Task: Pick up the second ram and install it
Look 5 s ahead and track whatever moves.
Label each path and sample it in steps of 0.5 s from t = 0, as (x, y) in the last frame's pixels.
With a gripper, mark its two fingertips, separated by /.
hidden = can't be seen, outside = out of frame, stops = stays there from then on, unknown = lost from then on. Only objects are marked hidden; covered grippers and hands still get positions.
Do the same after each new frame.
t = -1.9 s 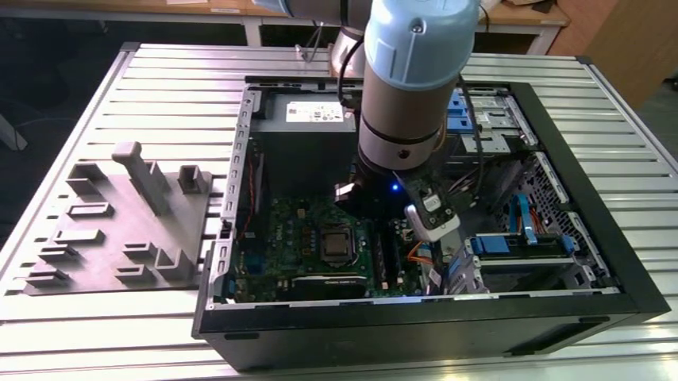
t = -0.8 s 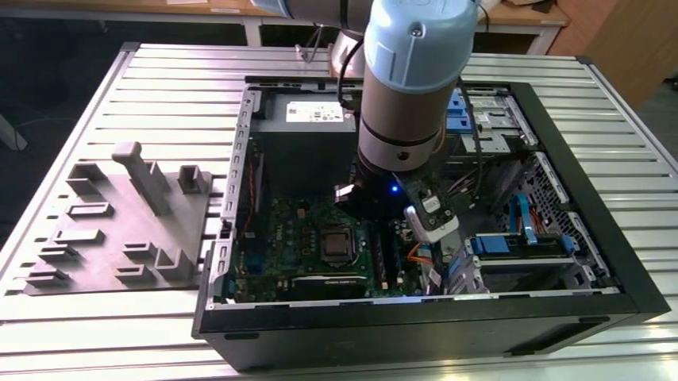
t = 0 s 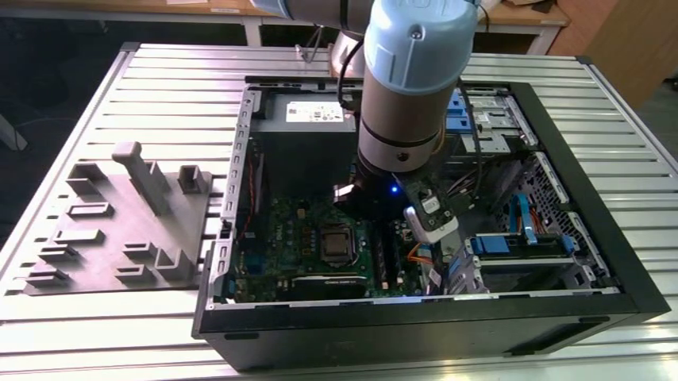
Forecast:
gripper: (382, 231)/(378, 231) (384, 230)/(377, 230) (385, 225)/(379, 225) (387, 218)/(380, 218) (387, 216)/(381, 216) stops

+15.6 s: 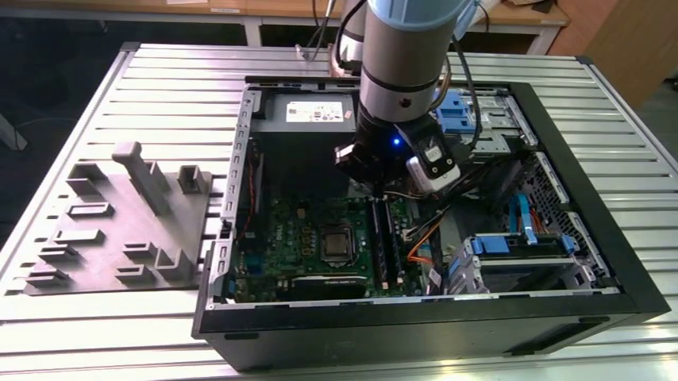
gripper: (380, 196)/(380, 196) (380, 198)/(380, 198) (381, 207)/(381, 207) (383, 218)/(383, 218) (385, 228)/(384, 228) (386, 238)/(386, 238) (387, 243)/(387, 243) (388, 249)/(388, 249) (389, 256)/(388, 256) stops

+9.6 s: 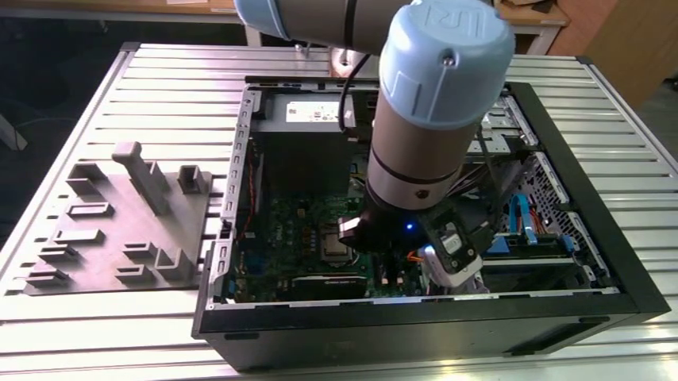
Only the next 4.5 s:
gripper: (387, 263)/(387, 263) (389, 258)/(389, 258) (389, 257)/(389, 257) (389, 256)/(389, 256) (388, 248)/(387, 248) (386, 240)/(386, 240) (385, 234)/(385, 234) (384, 227)/(384, 227) (383, 222)/(383, 222) (384, 220)/(384, 220)

